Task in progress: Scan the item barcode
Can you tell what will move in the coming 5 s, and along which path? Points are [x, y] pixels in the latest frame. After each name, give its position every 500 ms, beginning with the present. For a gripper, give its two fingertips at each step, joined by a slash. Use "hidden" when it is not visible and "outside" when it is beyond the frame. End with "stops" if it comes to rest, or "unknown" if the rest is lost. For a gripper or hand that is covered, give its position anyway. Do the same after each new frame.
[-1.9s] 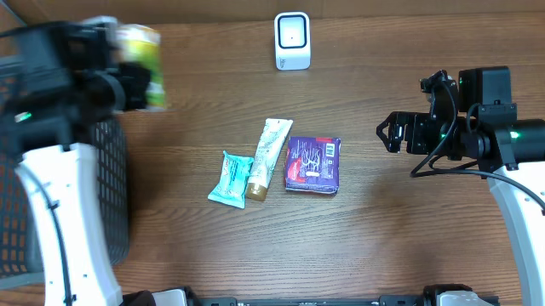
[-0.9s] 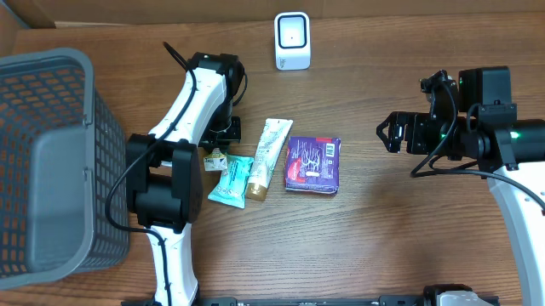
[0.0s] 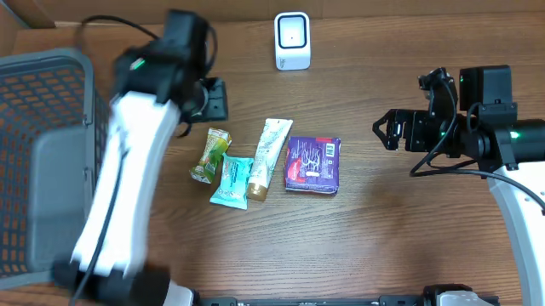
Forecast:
robot's left gripper: [193, 111]/[221, 109] [116, 130]/[159, 118] [153, 174]/[183, 167] [130, 195]/[167, 188] [111, 206]/[142, 199] [94, 213]/[128, 202] [91, 199]/[126, 190] [126, 172]/[176, 167] [134, 165]/[181, 160] [142, 162]/[185, 157] [145, 163]/[187, 157]
robot's right gripper: [375, 128]/[414, 129] [371, 127]/[408, 127] [370, 128]/[407, 128] [370, 127]/[407, 127] [370, 127]/[407, 127] [371, 127]/[408, 127] [371, 127]/[409, 127] [371, 125]/[408, 125] [339, 144]/[364, 149] [323, 149]/[352, 155] [332, 151]/[351, 159]

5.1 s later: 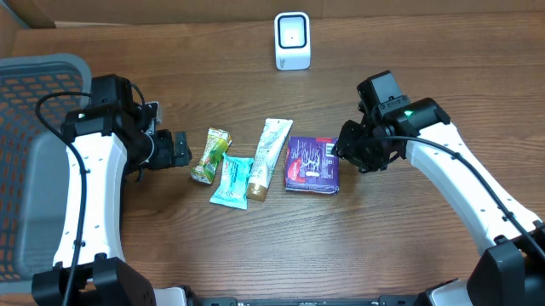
purple packet: [313, 165] [313, 165] [313, 167] [326, 140] [343, 133] [345, 133] [347, 133] [348, 133] [350, 130] [354, 127] [352, 97]
robot's right gripper: [333, 153]/[350, 160] [313, 157]/[318, 159] [260, 176]/[274, 177] [296, 175]/[311, 178] [343, 153]/[361, 160] [358, 119]/[389, 128] [360, 125]/[384, 131] [356, 129]/[373, 137] [356, 132]/[364, 137] [362, 133]/[364, 135] [371, 92]/[374, 93]

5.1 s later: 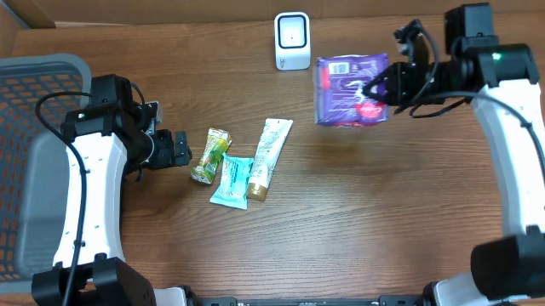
purple packet: [351, 90] [348, 85] [350, 65] [355, 2] [325, 4] [311, 13] [307, 16] [296, 34] [346, 56] [434, 95] [442, 143]
robot's right gripper: [361, 94]/[364, 94] [350, 99]/[351, 99] [374, 54]/[376, 54] outside outside [311, 12]/[311, 11] [311, 16]/[312, 15] [305, 32]/[305, 31] [397, 54]/[398, 54] [450, 118]/[451, 118] [451, 136]/[466, 154]

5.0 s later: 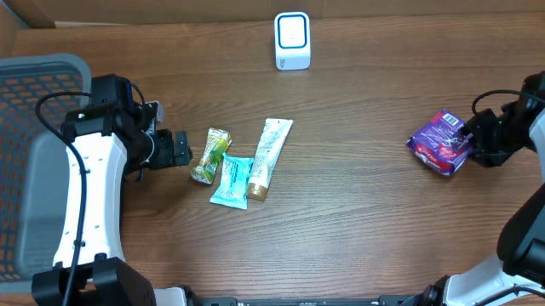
white tube with gold cap: [268, 159] [268, 159] [268, 159] [268, 159] [268, 159] [273, 161] [318, 159] [318, 159] [318, 159] [309, 146] [292, 122]
robot's right gripper: [451, 137]/[465, 154] [423, 91]/[450, 113] [303, 94]/[334, 95] [287, 112]/[307, 115] [283, 121]/[296, 124] [289, 129]/[289, 129] [357, 152]/[365, 155] [336, 142]/[344, 142] [299, 185]/[306, 183] [284, 179]/[291, 178] [278, 143]/[289, 142]

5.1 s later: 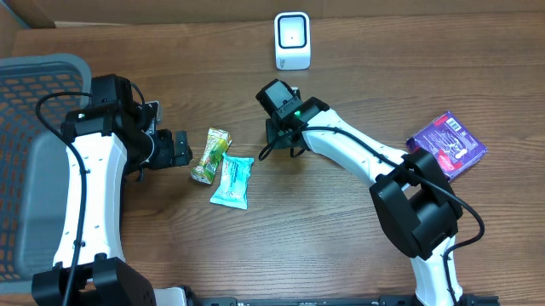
white tube with gold cap: [289, 117] [304, 126] [314, 135] [312, 138] [301, 146] [286, 153] [281, 155] [275, 156] [285, 133] [296, 100] [307, 81]
robot's right gripper: [279, 134]/[290, 133] [292, 131]/[315, 122] [309, 132]/[328, 118] [304, 131]/[317, 123] [293, 135]/[306, 134] [275, 144]/[291, 142] [270, 145]/[283, 144] [272, 150]/[273, 151] [295, 133]/[296, 133] [297, 91]/[298, 90] [305, 79]/[306, 79]

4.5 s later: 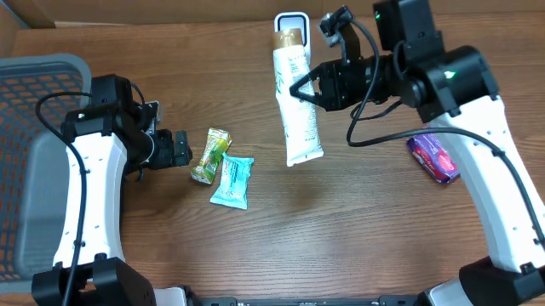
white tube with gold cap: [296, 98] [308, 80] [320, 62] [329, 41] [333, 16] [330, 15] [326, 21] [321, 26] [305, 34] [340, 58] [425, 101]
robot's right gripper: [297, 89]/[298, 89] [306, 79]/[307, 79] [310, 70]/[310, 70] [339, 14]/[341, 14] [333, 2]/[334, 1] [316, 21]/[317, 20] [311, 24]/[312, 23] [315, 27]/[315, 26] [306, 40]/[306, 39] [333, 53]/[335, 53] [450, 99]/[451, 100]

